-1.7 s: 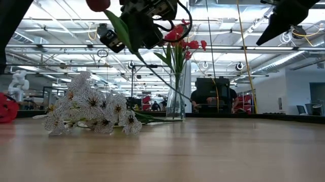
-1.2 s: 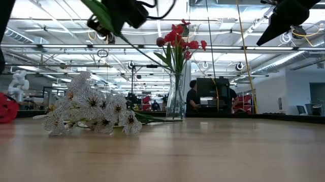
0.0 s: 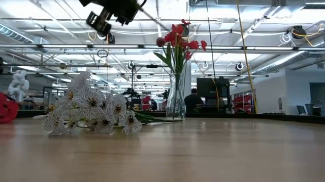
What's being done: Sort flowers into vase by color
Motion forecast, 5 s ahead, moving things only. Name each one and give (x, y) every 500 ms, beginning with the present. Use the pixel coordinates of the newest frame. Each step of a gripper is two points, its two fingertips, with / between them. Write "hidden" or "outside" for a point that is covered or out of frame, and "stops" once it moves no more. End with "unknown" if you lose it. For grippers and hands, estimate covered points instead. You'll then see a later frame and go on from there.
dark red tulip: (149, 16) (171, 10) (188, 5) (190, 7) (198, 12) (204, 10) hidden hidden hidden hidden hidden
robot's left gripper: (134, 4)/(134, 3) outside outside outside outside outside outside outside outside outside outside
robot's right gripper: (201, 1)/(201, 1) outside (167, 2)/(164, 1) (166, 2)/(166, 2) (177, 12)/(177, 12) (179, 12)/(179, 12) outside outside outside outside outside

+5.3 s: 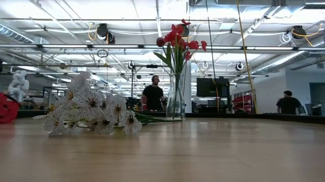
dark red tulip: hidden hidden (145, 15) (152, 23) (162, 33) (172, 43) (173, 54) (170, 59) (165, 57) (157, 55) (157, 53)
robot's left gripper: outside outside outside outside (164, 17)/(165, 16) (172, 35)/(172, 34) (173, 51)/(174, 51) (171, 56)/(173, 52) (159, 42)/(162, 37) (130, 43)/(135, 38) (110, 50)/(116, 46)
robot's right gripper: outside outside outside (232, 24)/(233, 30) (229, 32)/(230, 40) (229, 31)/(230, 39) (229, 32)/(230, 40) (228, 33)/(230, 40) (228, 33)/(230, 41) (228, 34)/(230, 42) (241, 52)/(243, 59)

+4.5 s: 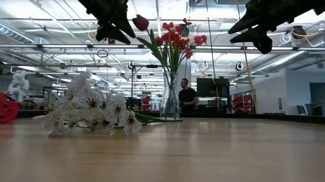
bunch of small red flowers: (6, 108) (6, 108) (6, 108) (6, 108) (6, 108) (6, 108) (6, 109) (10, 109) (43, 81) (98, 33) (123, 21)
robot's left gripper: (130, 43)/(135, 38) (110, 50)/(116, 46) (99, 48)/(108, 42) (87, 58)/(100, 52) outside/(10, 75) outside outside outside (49, 87)/(50, 87) (105, 24)/(105, 24) (133, 17)/(133, 17)
robot's right gripper: (228, 34)/(230, 42) (241, 52)/(243, 59) (246, 56)/(247, 62) (246, 56)/(247, 62) (251, 56)/(250, 62) (251, 57)/(251, 62) (254, 60)/(253, 65) (253, 59)/(253, 65) (250, 56)/(250, 62) (246, 57)/(247, 62) (242, 62)/(245, 67)

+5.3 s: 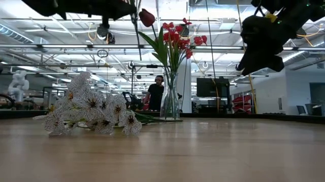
bunch of small red flowers: (136, 18) (150, 25) (161, 39) (166, 53) (167, 57) stops
robot's left gripper: (137, 10)/(137, 10) (153, 11)/(153, 11) (163, 30)/(163, 30) (169, 51)/(170, 50) (170, 56)/(170, 55) (167, 56)/(169, 52) (153, 53)/(155, 50) (130, 62)/(133, 58) (109, 81)/(111, 78) (111, 104)/(112, 104) (132, 99)/(132, 98)
robot's right gripper: (239, 70)/(242, 74) (229, 63)/(232, 68) (229, 63)/(232, 68) (229, 63)/(232, 68) (229, 63)/(232, 68) (229, 63)/(232, 68) (229, 63)/(232, 68) (229, 63)/(232, 68) (232, 64)/(232, 69) (215, 66)/(212, 69) (194, 77)/(189, 77)

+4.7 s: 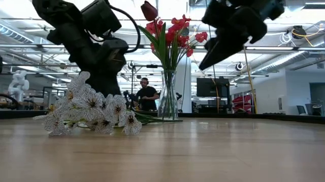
bunch of white flowers: (99, 110) (99, 110) (99, 110) (99, 110) (88, 112) (140, 114) (192, 54) (255, 18) hidden hidden hidden
robot's left gripper: (120, 104)/(121, 104) (129, 99)/(130, 98) (100, 98)/(101, 97) (95, 54)/(96, 52) (96, 51)/(96, 49) (96, 51)/(97, 49) (96, 50)/(97, 49) (99, 52)/(100, 50) stops
robot's right gripper: (204, 66)/(201, 68) (179, 77)/(173, 76) (152, 103)/(146, 98) (139, 113)/(135, 106) (136, 130)/(133, 124) (172, 122)/(172, 122) (215, 62)/(215, 62) (248, 6)/(248, 6) outside outside outside

